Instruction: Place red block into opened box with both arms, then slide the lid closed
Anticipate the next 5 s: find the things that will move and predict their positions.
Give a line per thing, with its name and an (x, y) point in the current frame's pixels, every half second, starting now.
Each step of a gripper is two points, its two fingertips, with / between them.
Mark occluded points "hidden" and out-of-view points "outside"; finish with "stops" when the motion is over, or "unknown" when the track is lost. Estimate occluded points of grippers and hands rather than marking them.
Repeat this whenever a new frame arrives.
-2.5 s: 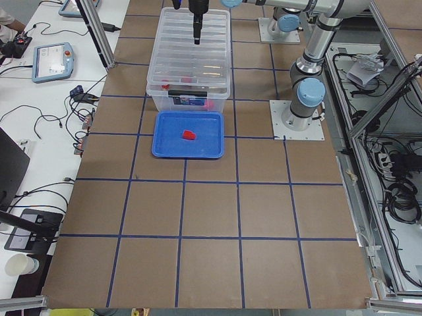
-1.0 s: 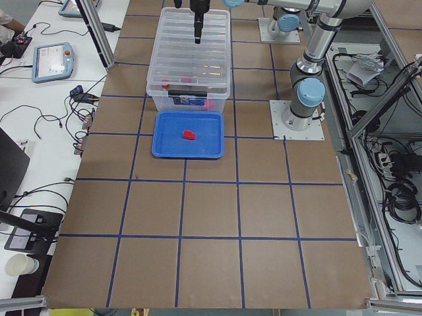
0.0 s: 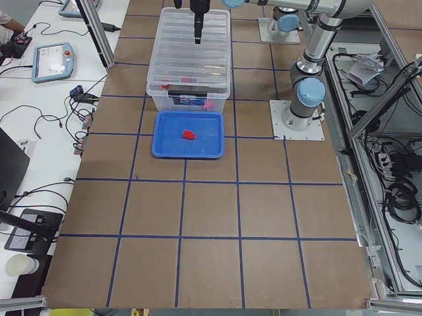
red block: (189, 135) (189, 135) (189, 135) (189, 135) (189, 135) (189, 135) (189, 135) (188, 134) (187, 133) (185, 117) (181, 82)
clear ribbed plastic lid: (191, 47) (191, 47) (192, 44) (192, 40) (193, 36) (194, 29) (194, 25) stops
robot's left gripper: (198, 44)/(199, 31) (198, 44)/(199, 31) (198, 46)/(198, 33) (194, 61)/(195, 47) (191, 100)/(191, 83) (189, 129)/(190, 112) (188, 139)/(191, 123) (186, 143)/(190, 127) (186, 140)/(188, 133) (180, 130)/(182, 124) (177, 91)/(179, 85)
robot's right gripper: (198, 10)/(201, 1) (199, 13)/(201, 4) (199, 14)/(201, 5) (198, 10)/(201, 1) (199, 7)/outside (200, 1)/outside outside outside stops

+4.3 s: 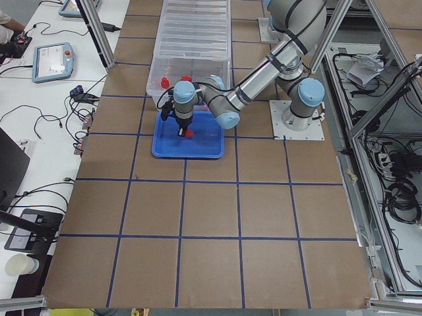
red block: (187, 133) (183, 98) (181, 77) (186, 79) (188, 83) (190, 86) (191, 90) hidden hidden hidden hidden
robot's left gripper: (184, 137)/(185, 131) (177, 114)/(179, 108) (181, 76)/(183, 70) (184, 80)/(185, 75) (187, 89)/(188, 85) (189, 92)/(189, 87) (189, 96)/(189, 91) (186, 96)/(186, 91) (181, 84)/(183, 72) (184, 65)/(186, 52) (185, 50)/(187, 37)

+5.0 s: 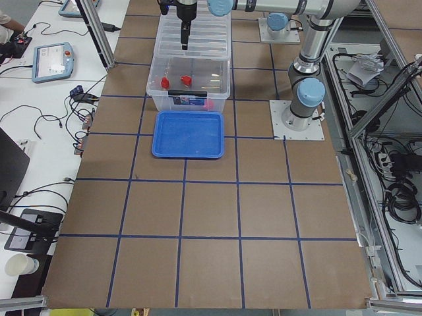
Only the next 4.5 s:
clear ribbed plastic lid: (194, 23) (194, 23) (194, 23) (194, 26) (193, 31) (193, 38) (192, 43) (192, 45) stops
robot's left gripper: (185, 50)/(187, 37) (190, 42)/(192, 29) (194, 40)/(196, 26) stops
robot's right gripper: outside outside outside outside outside (197, 5)/outside (197, 11)/(200, 2) (196, 13)/(200, 4) (194, 4)/outside outside

